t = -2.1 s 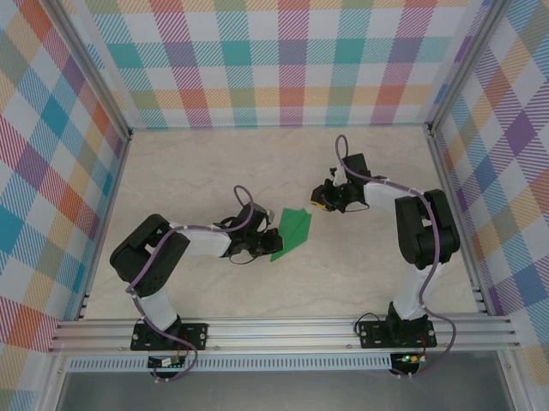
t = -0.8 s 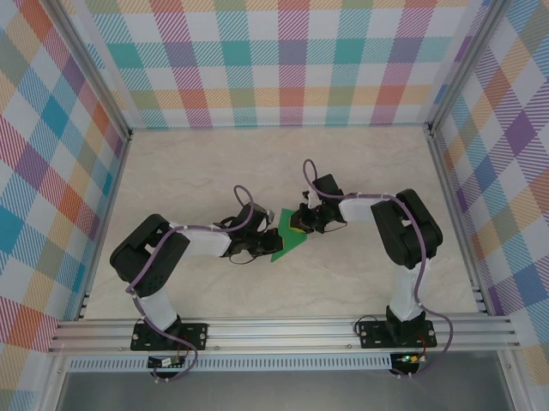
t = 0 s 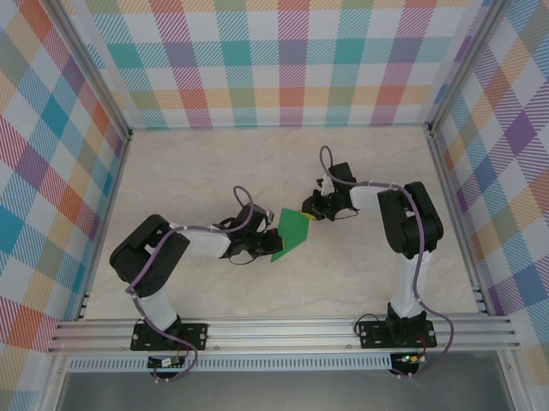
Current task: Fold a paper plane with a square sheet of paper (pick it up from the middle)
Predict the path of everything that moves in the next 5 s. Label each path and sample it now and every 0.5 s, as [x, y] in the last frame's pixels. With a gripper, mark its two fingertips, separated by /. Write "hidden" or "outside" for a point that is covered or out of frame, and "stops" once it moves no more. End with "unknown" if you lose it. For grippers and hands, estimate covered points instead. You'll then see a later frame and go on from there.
robot's left gripper: [281, 248]/[281, 248] [281, 248]/[281, 248] [281, 248]/[281, 248] [281, 248]/[281, 248] [277, 252]/[277, 252] [269, 263]/[269, 263] [268, 252]/[269, 252] [279, 246]/[282, 245] stops
robot's right gripper: [302, 212]/[303, 213] [307, 207]/[309, 209] [289, 218]/[290, 219] [288, 229]/[289, 229] [288, 229]/[289, 230] [288, 229]/[289, 230] [287, 231]/[289, 232] [289, 237]/[290, 238] [291, 236]/[293, 237] [304, 236]/[311, 238] [304, 238]/[312, 242]

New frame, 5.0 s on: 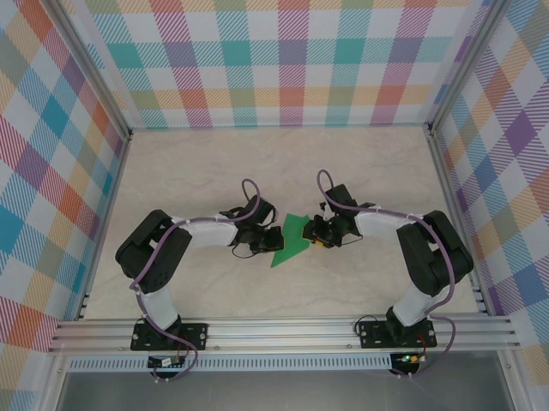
green folded paper: [293, 237] [293, 237] [294, 237] [294, 236] [293, 236] [293, 236] [293, 236] [315, 227] [327, 234] stops
robot's left gripper: [281, 248]/[282, 248] [281, 248]/[282, 248] [282, 248]/[283, 248] [282, 248]/[282, 248] [281, 247]/[281, 247] [280, 248]/[280, 248] [276, 243]/[278, 243] [248, 230]/[252, 229] [241, 229]/[244, 228] [226, 226]/[237, 223] [211, 227]/[229, 222]
robot's right gripper: [304, 238]/[312, 242] [304, 240]/[311, 243] [302, 239]/[309, 243] [299, 232]/[307, 237] [297, 230]/[304, 235] [294, 228]/[298, 231] [295, 229]/[296, 229] [314, 217]/[316, 217] [325, 223]/[327, 223] [321, 224]/[323, 224] [320, 220]/[321, 220]

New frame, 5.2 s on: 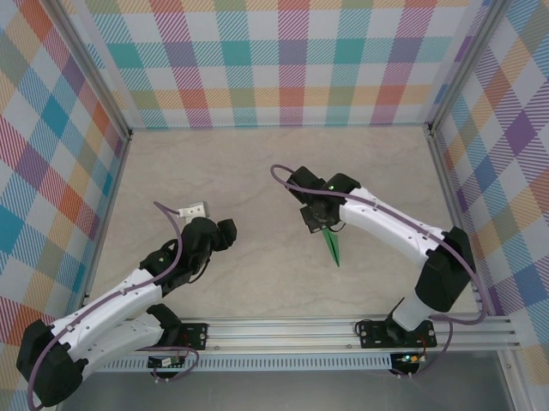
green folded paper: [329, 235] [321, 241] [304, 245] [297, 245] stops
robot's left gripper: [207, 228]/[228, 223] [205, 233]/[227, 227] [208, 235]/[229, 229] [218, 242]/[240, 238] [241, 241]/[261, 237] [250, 242]/[270, 238] stops
robot's right gripper: [322, 218]/[324, 217] [313, 225]/[315, 224] [288, 236]/[301, 232] [296, 217]/[315, 219] [296, 219]/[307, 223] [305, 228]/[309, 229] [311, 225]/[317, 228] [301, 239]/[313, 243] [301, 238]/[303, 238] [306, 236]/[312, 240] [302, 249]/[303, 250]

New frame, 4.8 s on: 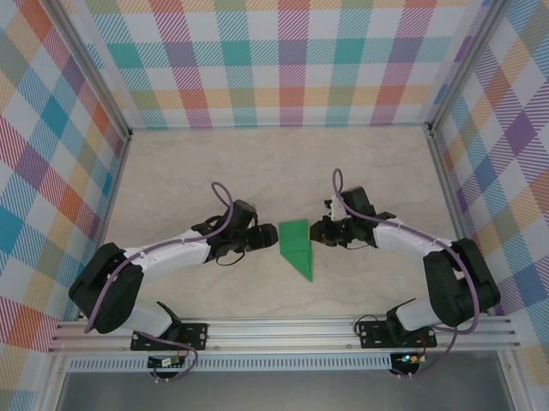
robot's left gripper: [255, 242]/[274, 237] [255, 243]/[274, 238] [263, 243]/[282, 239] [274, 249]/[289, 244] [282, 250]/[293, 245] [291, 246]/[297, 242] [294, 244]/[294, 244] stops
robot's right gripper: [308, 237]/[310, 238] [302, 251]/[302, 251] [309, 255]/[309, 255] [309, 255]/[309, 255] [308, 255]/[309, 255] [308, 255]/[309, 255] [310, 249]/[314, 250] [296, 267]/[307, 260] [298, 270]/[307, 260] [299, 264]/[308, 256] [299, 261]/[305, 255]

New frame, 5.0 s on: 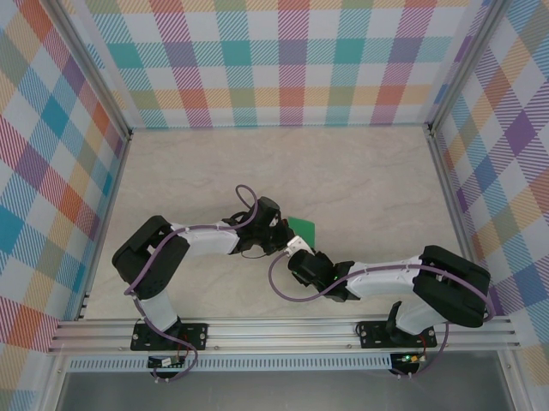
robot's left gripper: [295, 241]/[295, 241] [295, 241]/[295, 241] [279, 239]/[290, 233] [259, 235]/[273, 227] [267, 237]/[278, 230] [278, 238]/[287, 233] [285, 240]/[294, 236] [291, 242]/[299, 238] [295, 238]/[303, 234] stops
robot's right gripper: [298, 261]/[305, 255] [301, 259]/[303, 257] [298, 257]/[298, 257] [293, 257]/[293, 257] [299, 256]/[299, 256] [298, 253]/[298, 253] [301, 251]/[301, 251] [302, 251]/[302, 251] [302, 252]/[304, 253] [301, 252]/[307, 253] [304, 253]/[310, 254]

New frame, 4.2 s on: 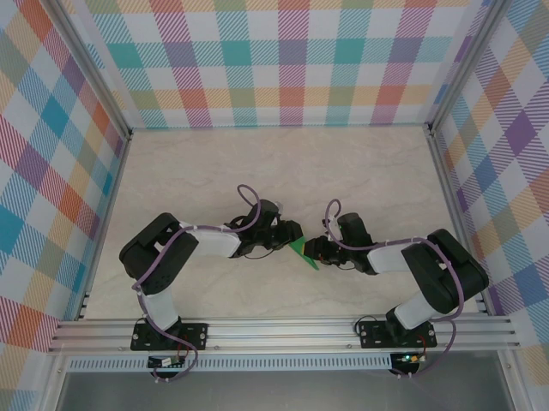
robot's right gripper: [302, 251]/[306, 253] [302, 252]/[309, 254] [305, 253]/[310, 254] [307, 253]/[308, 254] [305, 251]/[305, 252] [304, 252]/[304, 252] [303, 252]/[305, 252] [304, 252]/[305, 253] [308, 255]/[309, 256] [311, 257]/[314, 259] [312, 260]/[315, 262]

